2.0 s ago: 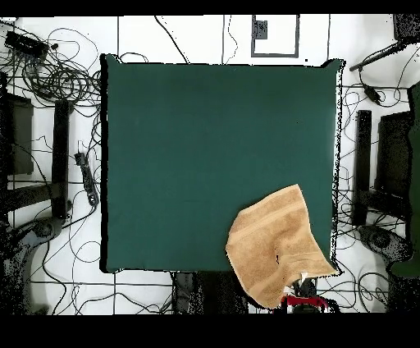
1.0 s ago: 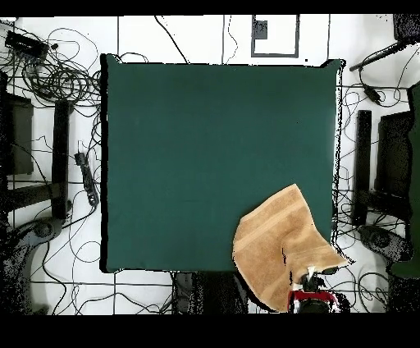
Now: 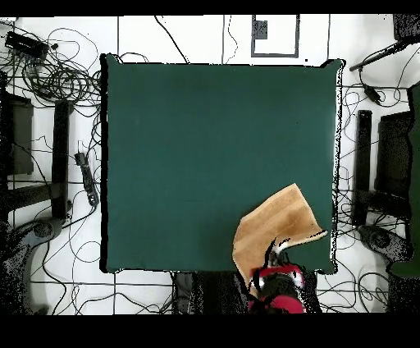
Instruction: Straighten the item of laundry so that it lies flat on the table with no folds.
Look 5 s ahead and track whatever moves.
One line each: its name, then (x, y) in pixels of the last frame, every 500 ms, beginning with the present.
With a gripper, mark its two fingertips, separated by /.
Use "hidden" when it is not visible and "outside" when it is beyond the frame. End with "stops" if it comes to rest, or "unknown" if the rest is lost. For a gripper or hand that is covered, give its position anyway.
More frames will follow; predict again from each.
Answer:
tan towel: (274, 233) (252, 221) (246, 209) (247, 203) (245, 194) (240, 185) (237, 178) (236, 172) (236, 169) stops
gripper: (277, 253)/(277, 253) (219, 233)/(219, 233) (222, 214)/(222, 214) (239, 195)/(239, 195) (247, 171)/(247, 171) (239, 156)/(239, 156) (235, 144)/(235, 144) (239, 143)/(239, 143) (240, 143)/(240, 143) (244, 146)/(244, 146) (243, 146)/(243, 146)

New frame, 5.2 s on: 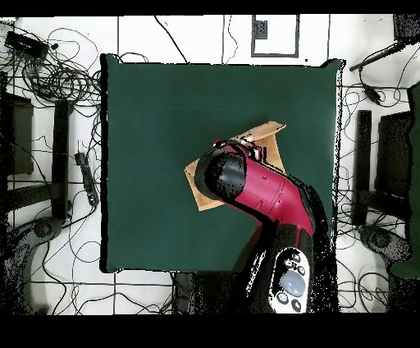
tan towel: (237, 168) (237, 168) (236, 167) (236, 166) (236, 166) (236, 166) (235, 166) (233, 164) (232, 163) stops
gripper: (243, 146)/(243, 146) (243, 146)/(243, 146) (238, 140)/(238, 140) (241, 140)/(241, 140) (241, 140)/(241, 140) (239, 140)/(239, 140) (232, 140)/(232, 140) (229, 139)/(229, 139) (223, 139)/(223, 139) (220, 136)/(220, 136) (222, 128)/(222, 128)

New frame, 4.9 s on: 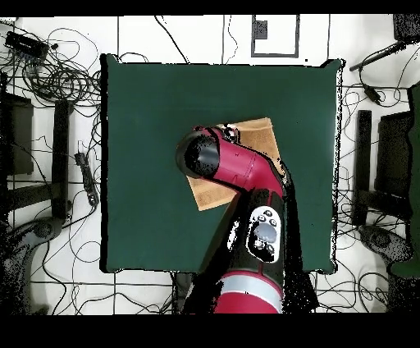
tan towel: (231, 162) (232, 160) (232, 157) (231, 157) (230, 157) (231, 157) (233, 157) (242, 163) (247, 165) (244, 164) (242, 164)
gripper: (221, 130)/(221, 130) (221, 126)/(221, 126) (221, 124)/(221, 124) (215, 122)/(215, 122) (209, 119)/(209, 119) (210, 118)/(210, 118) (235, 128)/(235, 128) (280, 151)/(280, 151) (283, 153)/(283, 153) (272, 148)/(272, 148) (255, 146)/(255, 146)

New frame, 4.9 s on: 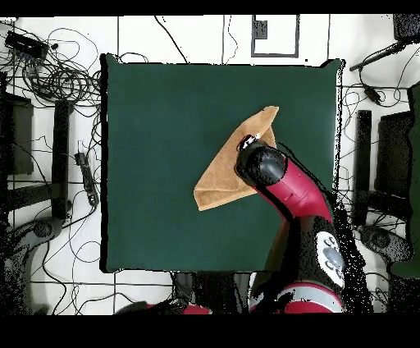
gripper: (259, 148)/(259, 148) (246, 137)/(246, 137) (236, 130)/(236, 130) (248, 133)/(248, 133) (283, 148)/(283, 148) (288, 152)/(288, 152) (285, 151)/(285, 151) (280, 150)/(280, 150) (259, 143)/(259, 143) (235, 142)/(235, 142) (231, 144)/(231, 144)

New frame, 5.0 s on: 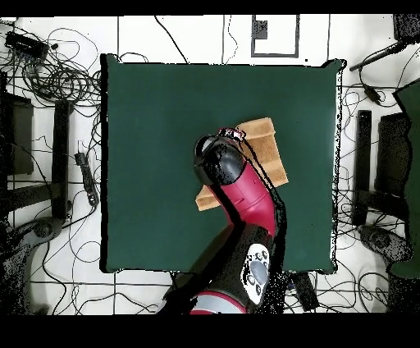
tan towel: (241, 166) (244, 166) (244, 166) (243, 164) (238, 161) (235, 157) (235, 156) (235, 155) (235, 152) (236, 150) (235, 147)
gripper: (231, 143)/(231, 143) (249, 145)/(249, 145) (248, 141)/(248, 141) (246, 128)/(246, 128) (234, 116)/(234, 116) (235, 117)/(235, 117) (236, 117)/(236, 117) (235, 113)/(235, 113) (233, 105)/(233, 105) (228, 98)/(228, 98) (227, 95)/(227, 95)

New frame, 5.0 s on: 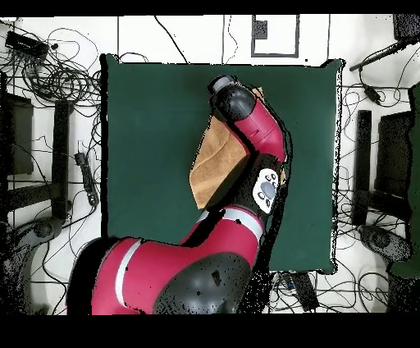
tan towel: (236, 148) (233, 141) (231, 137) (230, 137) (231, 136) (233, 134) (237, 132) stops
gripper: (227, 96)/(227, 96) (214, 89)/(214, 89) (208, 88)/(208, 88) (208, 88)/(208, 88) (208, 89)/(208, 89) (224, 82)/(224, 82) (240, 80)/(240, 80) (242, 76)/(242, 76) (241, 76)/(241, 76) (240, 80)/(240, 80) (242, 85)/(242, 85)

